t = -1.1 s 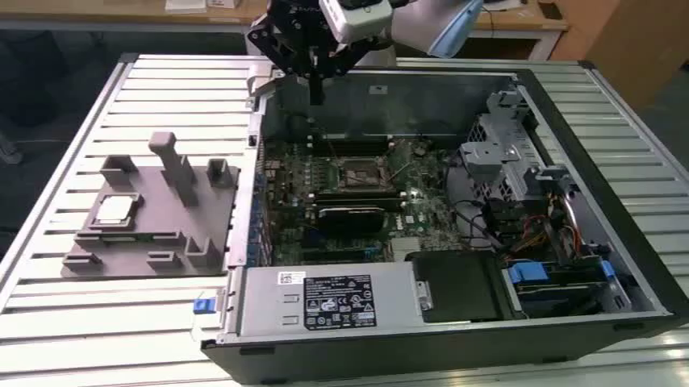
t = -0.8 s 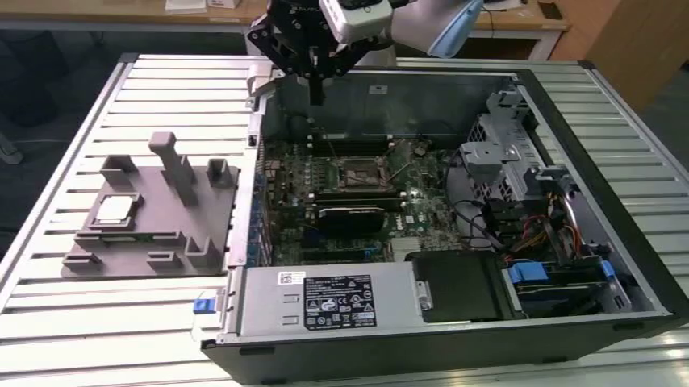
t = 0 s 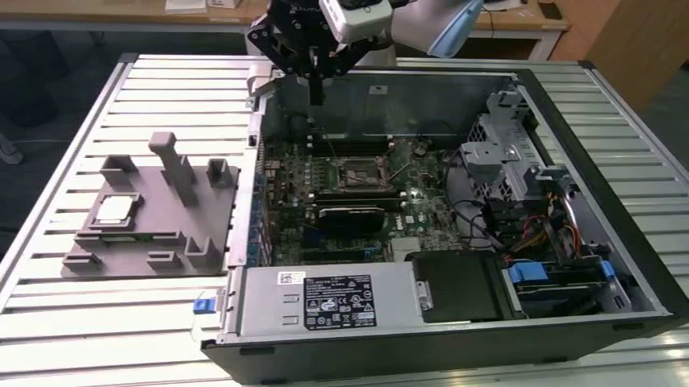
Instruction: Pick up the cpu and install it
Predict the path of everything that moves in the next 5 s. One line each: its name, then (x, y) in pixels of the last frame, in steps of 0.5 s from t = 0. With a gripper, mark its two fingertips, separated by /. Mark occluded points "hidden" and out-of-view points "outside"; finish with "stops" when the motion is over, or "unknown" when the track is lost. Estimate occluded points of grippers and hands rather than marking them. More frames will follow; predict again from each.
gripper: (318, 101)/(317, 101) (315, 101)/(315, 101) (310, 101)/(309, 101) (302, 101)/(302, 101) (292, 101)/(292, 101) (284, 102)/(283, 102) (273, 104)/(273, 104) (262, 105)/(261, 105) (251, 106)/(250, 106) (242, 108)/(241, 108) (232, 109)/(231, 109)

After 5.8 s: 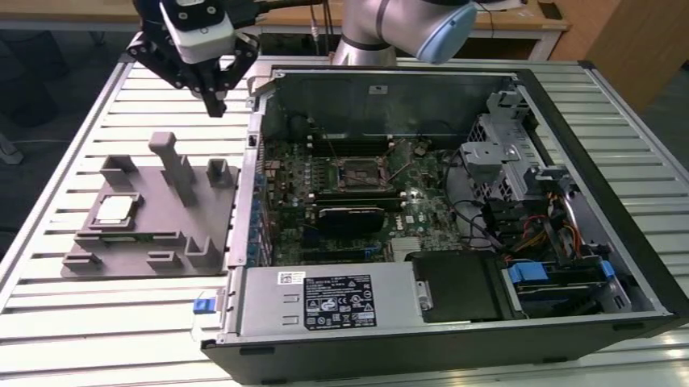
gripper: (219, 113)/(219, 113) (212, 115)/(212, 115) (206, 118)/(205, 118) (197, 120)/(196, 120) (187, 122)/(186, 122) (176, 124)/(176, 124) (164, 126)/(164, 126) (152, 129)/(152, 129) (142, 132)/(142, 132) (131, 135)/(131, 135) (121, 139)/(121, 139)

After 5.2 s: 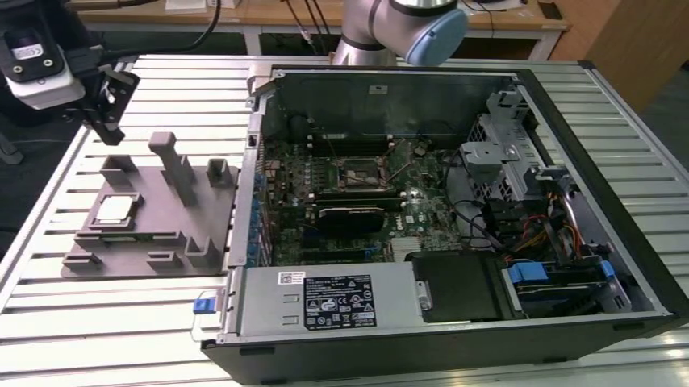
gripper: (117, 140)/(117, 140) (109, 143)/(108, 143) (106, 145)/(106, 145) (106, 145)/(106, 145) (106, 145)/(106, 145) (106, 145)/(106, 145) (109, 145)/(109, 145) (112, 148)/(112, 148) (112, 153)/(111, 153) (110, 158)/(109, 158) (108, 169)/(108, 169)

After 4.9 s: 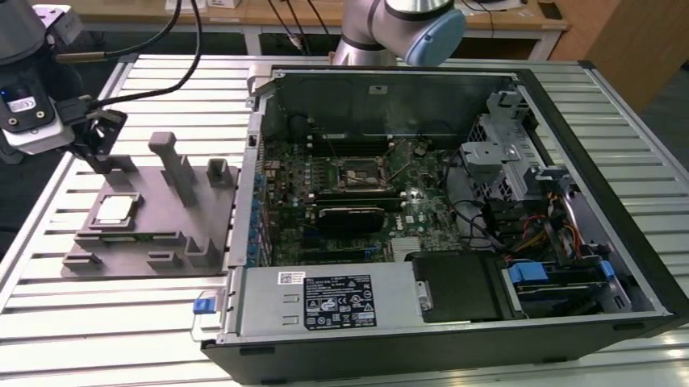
gripper: (108, 167)/(108, 167) (109, 174)/(109, 174) (110, 179)/(110, 179) (109, 184)/(109, 184) (109, 189)/(108, 189) (108, 193)/(107, 193) (109, 197)/(108, 197) (110, 201)/(110, 201) (112, 204)/(112, 204) stops

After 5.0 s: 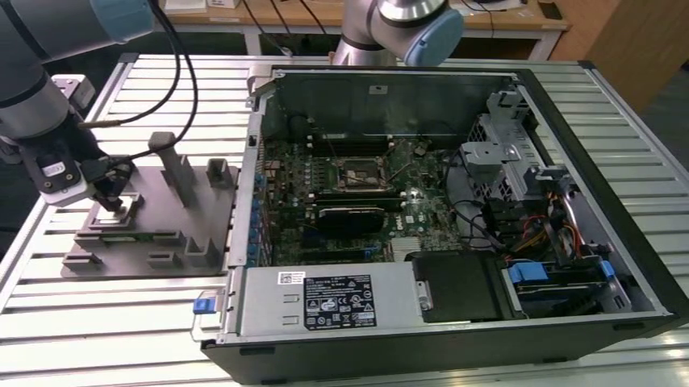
gripper: (117, 206)/(116, 206) (117, 207)/(117, 207) (116, 207)/(116, 207) (116, 207)/(116, 207) (122, 207)/(109, 207) (127, 206)/(103, 207) stops

